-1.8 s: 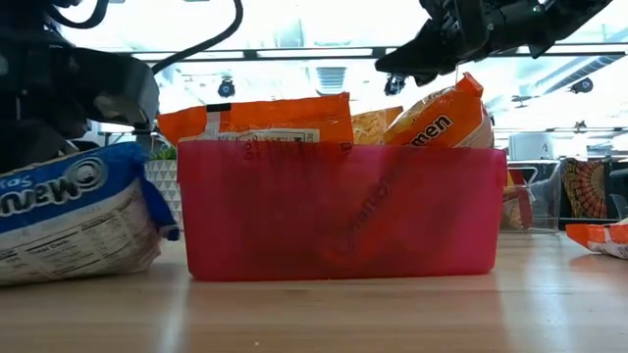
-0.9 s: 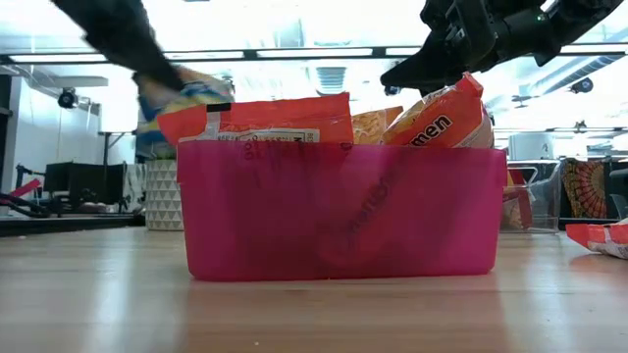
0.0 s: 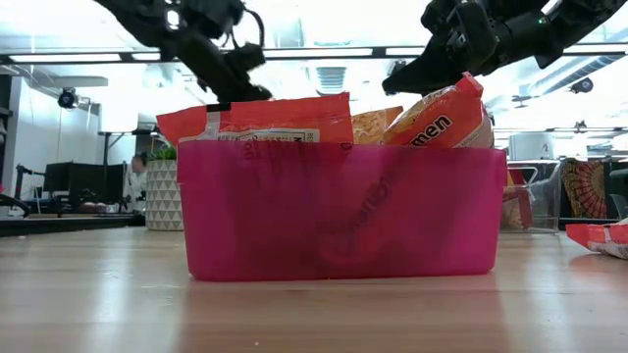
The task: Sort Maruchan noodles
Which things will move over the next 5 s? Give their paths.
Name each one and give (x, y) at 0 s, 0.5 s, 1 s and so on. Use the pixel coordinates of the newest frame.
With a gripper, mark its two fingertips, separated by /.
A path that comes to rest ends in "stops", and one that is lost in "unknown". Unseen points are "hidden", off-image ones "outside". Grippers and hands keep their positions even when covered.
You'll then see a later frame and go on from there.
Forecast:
orange and yellow Maruchan packet: (616, 239) (616, 239) (616, 239) (616, 239) (616, 239) (616, 239) (616, 239) (595, 232) (579, 227) hidden hidden
robot's left gripper: (260, 116)/(260, 116) (268, 154)/(269, 154) (255, 164)/(256, 164) (253, 151)/(258, 158) (276, 102)/(277, 103) (279, 67)/(276, 63) (282, 59)/(280, 55) stops
robot's right gripper: (384, 83)/(384, 83) (384, 83)/(384, 83) (387, 91)/(387, 91) (387, 91)/(387, 91) (384, 83)/(384, 83) (422, 80)/(422, 80) (569, 95)/(569, 95) outside (483, 179)/(483, 179) (436, 139)/(437, 140) (411, 169)/(423, 173)

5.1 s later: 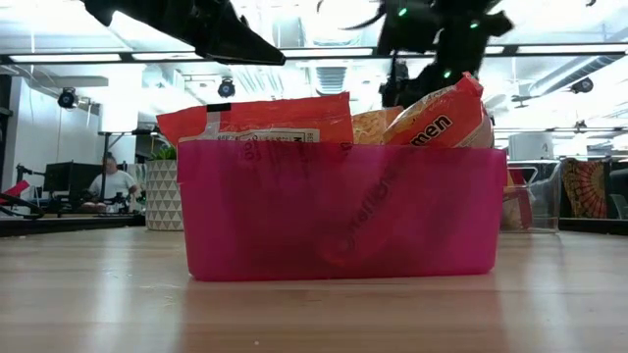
orange and yellow Maruchan packet: hidden hidden hidden hidden (378, 76) (364, 72) (347, 93) (339, 78) (343, 87) (342, 92) (338, 119)
robot's left gripper: (284, 60)/(281, 58) (283, 62)/(280, 59) (282, 63)/(280, 60) (281, 56)/(278, 53) (277, 53)/(275, 48) (252, 1)/outside outside outside outside outside (300, 62)/(300, 62)
robot's right gripper: (413, 178)/(424, 178) (417, 228)/(423, 217) (415, 220)/(416, 218) (400, 169)/(401, 169) (381, 29)/(381, 30) (368, 70)/(368, 71) (354, 92)/(352, 98) (359, 54)/(358, 58) (365, 45)/(359, 69) (364, 24)/(356, 44) (361, 96)/(361, 97)

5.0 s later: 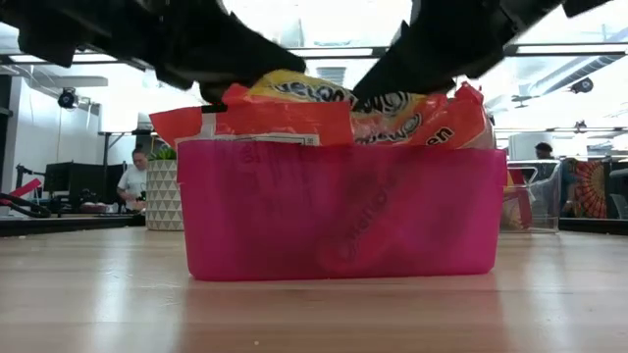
orange and yellow Maruchan packet: (338, 119) (363, 111) (361, 117) (357, 117) (351, 129) (355, 135) (357, 135) (357, 122) (360, 127) (360, 127) (358, 134)
robot's left gripper: (300, 62)/(300, 62) (287, 53)/(287, 53) (288, 123)/(288, 123) (282, 81)/(282, 81) (263, 105)/(263, 105) (247, 138)/(247, 138) (295, 81)/(295, 81) (301, 135)/(301, 135) (293, 93)/(293, 93) (257, 58)/(257, 58) (274, 96)/(274, 96)
robot's right gripper: (361, 96)/(361, 97) (360, 28)/(360, 29) (357, 122)/(357, 122) (360, 64)/(360, 65) (383, 79)/(383, 80) (392, 120)/(392, 121) (382, 52)/(382, 53) (384, 131)/(383, 131) (379, 85)/(378, 85) (435, 34)/(434, 35) (415, 96)/(414, 96)

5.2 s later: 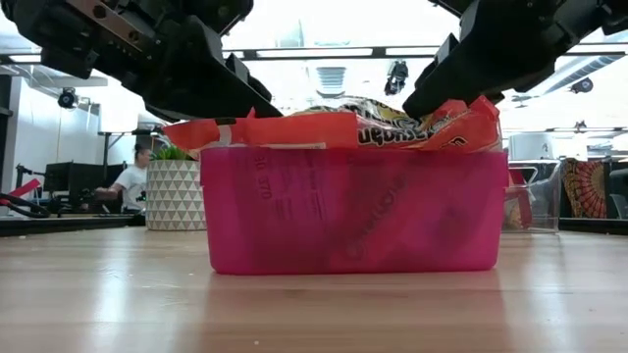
robot's left gripper: (282, 122)/(282, 122) (269, 135)/(269, 135) (298, 89)/(298, 89) (300, 141)/(300, 141) (284, 92)/(284, 92) (108, 140)/(108, 140) outside (143, 187)/(143, 187) (235, 141)/(235, 141) (258, 172)/(259, 174) (249, 204)/(248, 217)
robot's right gripper: (411, 105)/(411, 105) (424, 134)/(423, 135) (387, 83)/(387, 83) (384, 135)/(384, 135) (385, 63)/(385, 64) outside outside outside stops

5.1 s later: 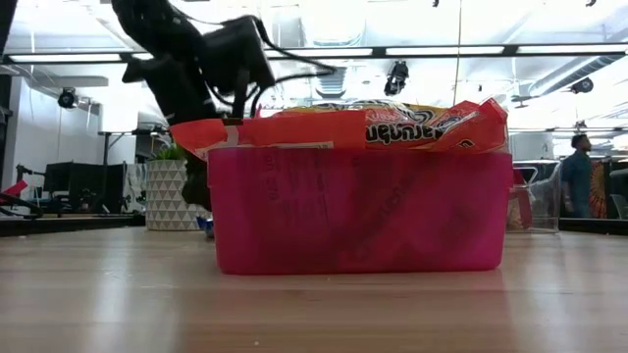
robot's left gripper: (246, 211)/(246, 227) (240, 229)/(241, 242) (252, 218)/(252, 219) (279, 130)/(279, 130) (281, 113)/(281, 113) (277, 131)/(277, 131) (272, 146)/(275, 146) (274, 128)/(287, 130) (279, 132)/(282, 135) (273, 164)/(274, 164) (279, 189)/(279, 189)

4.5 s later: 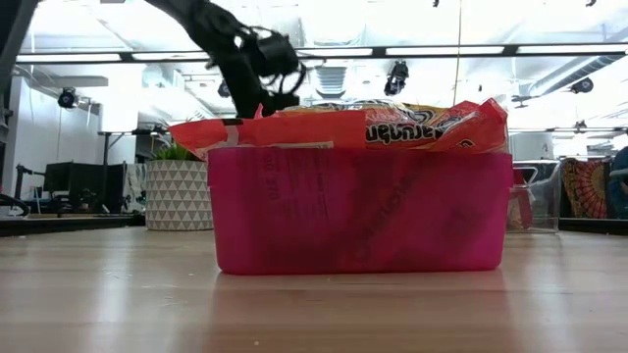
robot's left gripper: (273, 164)/(274, 164) (279, 189)/(279, 189) (298, 167)/(298, 167) (298, 153)/(298, 153) (299, 182)/(299, 182) (277, 164)/(277, 164) (269, 167)/(269, 167) (260, 88)/(260, 88) (194, 54)/(194, 54) (172, 74)/(172, 74) (169, 108)/(169, 108)
robot's right gripper: outside outside outside outside outside outside outside outside (486, 29)/(486, 30) (499, 36)/(498, 37) (490, 66)/(490, 66)

